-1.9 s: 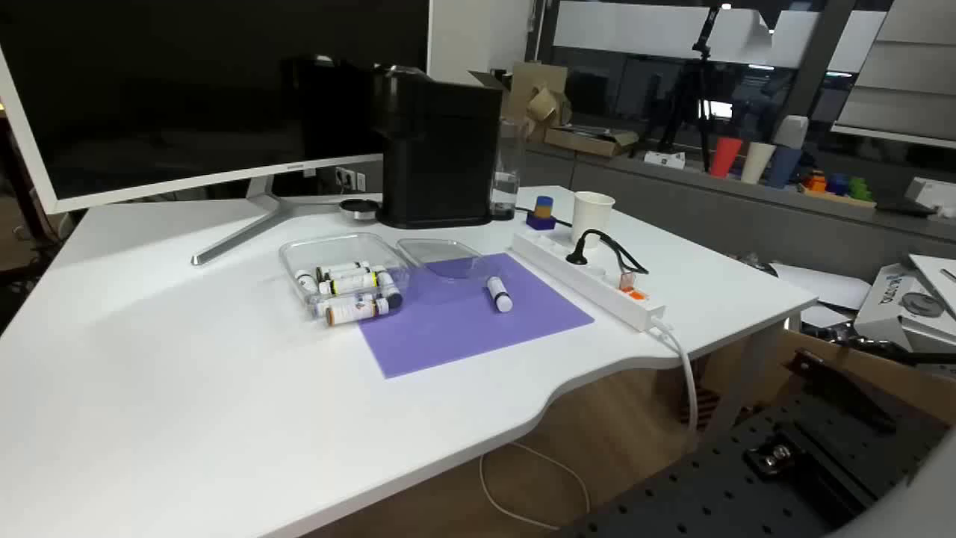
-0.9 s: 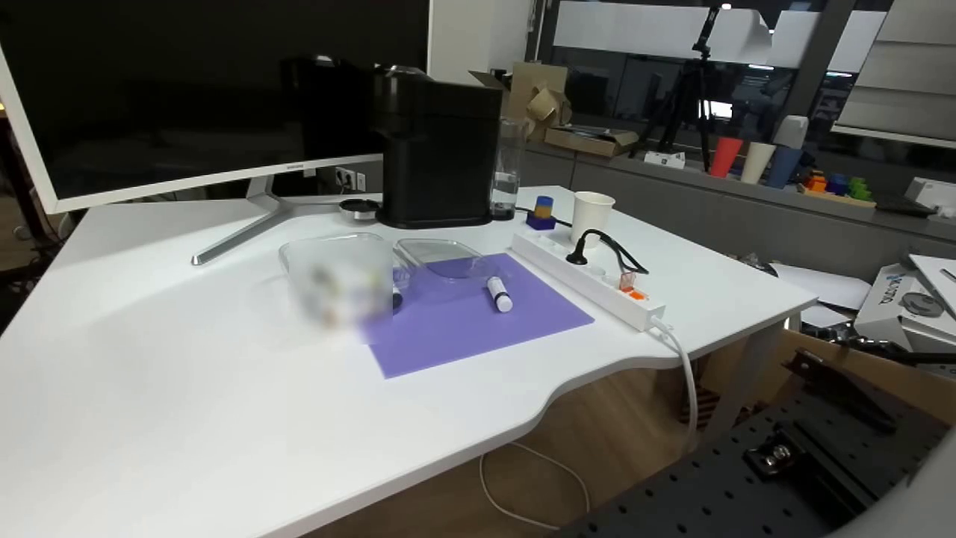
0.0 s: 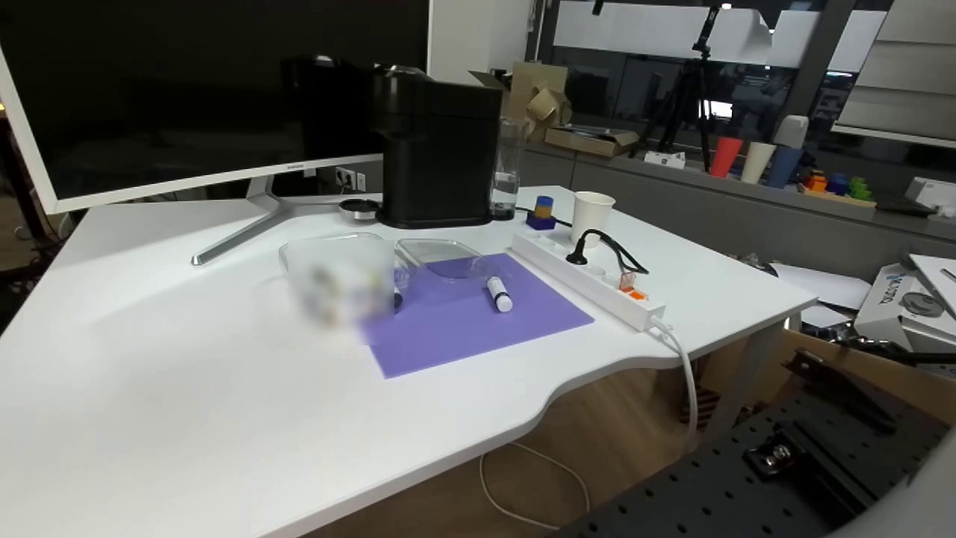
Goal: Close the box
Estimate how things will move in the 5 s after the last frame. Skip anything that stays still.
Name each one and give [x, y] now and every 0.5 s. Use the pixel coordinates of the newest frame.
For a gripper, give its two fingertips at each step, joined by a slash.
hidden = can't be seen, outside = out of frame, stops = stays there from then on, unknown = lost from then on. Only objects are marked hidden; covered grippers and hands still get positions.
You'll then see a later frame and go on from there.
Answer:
gripper: [592, 8]/outside [577, 98]/[513, 64] [564, 117]/[502, 82] [560, 147]/[512, 110] [524, 187]/[493, 151] [486, 239]/[460, 206] [480, 255]/[452, 222] [475, 285]/[445, 250] [482, 284]/[448, 250] [482, 277]/[446, 245] [474, 257]/[440, 224]

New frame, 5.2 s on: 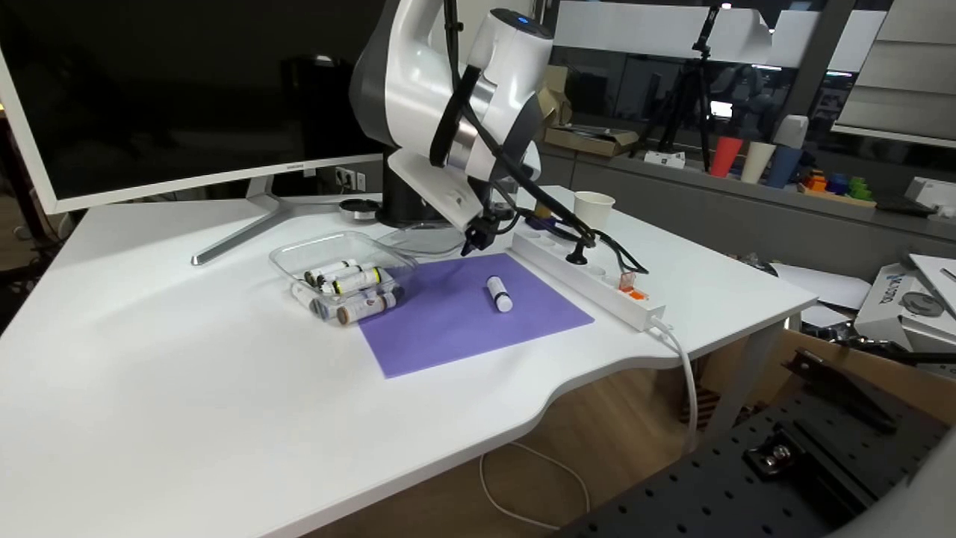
gripper: [466, 251]/[431, 219] [440, 227]/[400, 194] [444, 240]/[396, 210] [478, 281]/[423, 259] [487, 243]/[439, 216] [478, 233]/[437, 199] [475, 257]/[438, 221] [471, 260]/[433, 225] [470, 258]/[433, 224] [460, 267]/[424, 233] [449, 272]/[411, 240]

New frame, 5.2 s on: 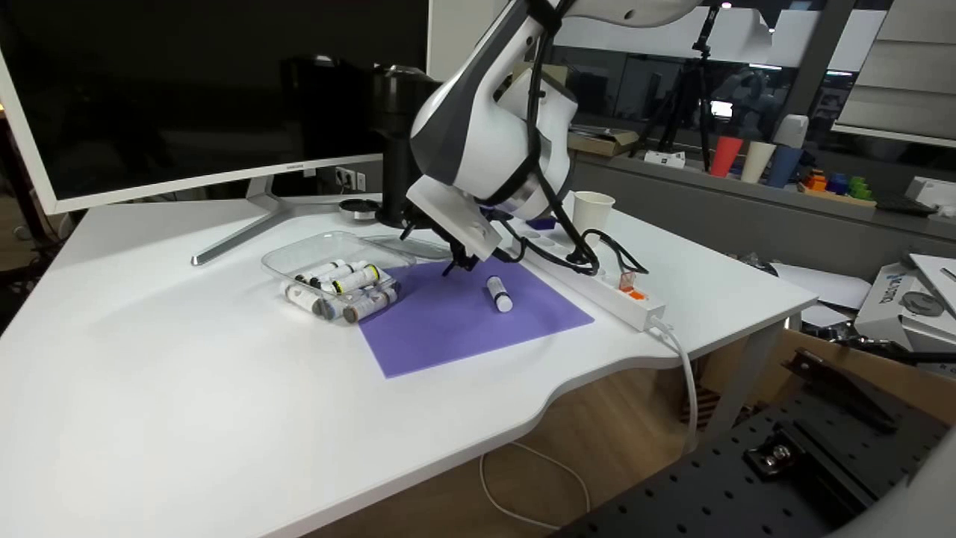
clear plastic box with hinged lid: [361, 273] [355, 265] [348, 256] [345, 258] [345, 268] stops
gripper: [446, 271]/[408, 239] [436, 257]/[396, 227] [424, 232]/[381, 203] [413, 239]/[365, 216] [426, 259]/[375, 247] [451, 232]/[404, 211] [463, 215]/[421, 186] [456, 248]/[417, 216] [448, 257]/[409, 223] [445, 260]/[409, 226] [437, 262]/[401, 229]

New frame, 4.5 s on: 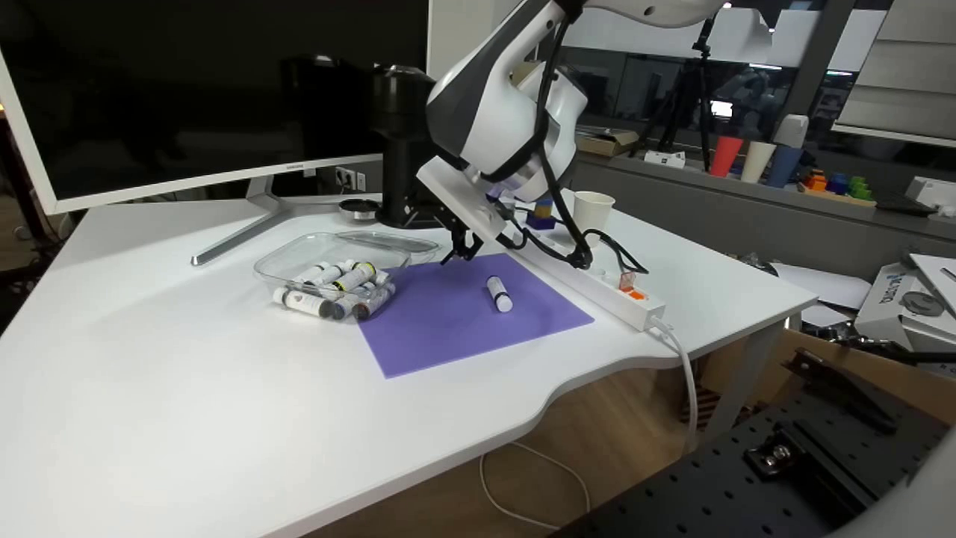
clear plastic box with hinged lid: [345, 272] [345, 268] [345, 265] [345, 262] [345, 262] [344, 256] [344, 250] [343, 247] [341, 245] stops
gripper: [444, 261]/[409, 227] [436, 262]/[400, 229] [419, 252]/[380, 220] [417, 242]/[377, 214] [422, 239]/[383, 216] [424, 227]/[385, 207] [422, 205]/[384, 185] [411, 201]/[373, 183] [406, 205]/[369, 192] [402, 203]/[364, 197] [395, 194]/[357, 197]

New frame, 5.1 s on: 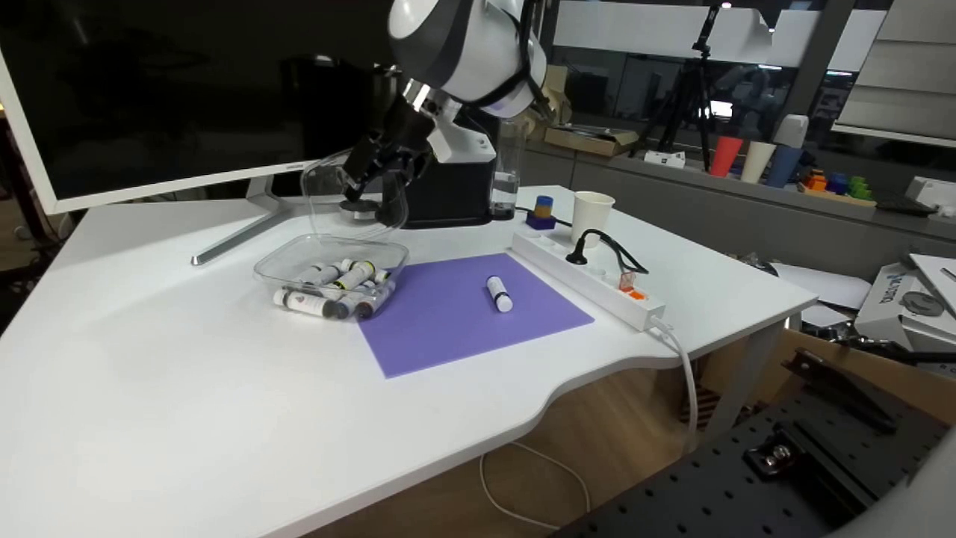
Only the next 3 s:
clear plastic box with hinged lid: [336, 241] [332, 238] [328, 239] [325, 251] [324, 264] [324, 271] [324, 276]
gripper: [391, 195]/[354, 200] [375, 202]/[341, 211] [371, 215]/[340, 229] [377, 227]/[351, 246] [379, 238]/[355, 260] [368, 249]/[344, 275] [350, 226]/[298, 257]

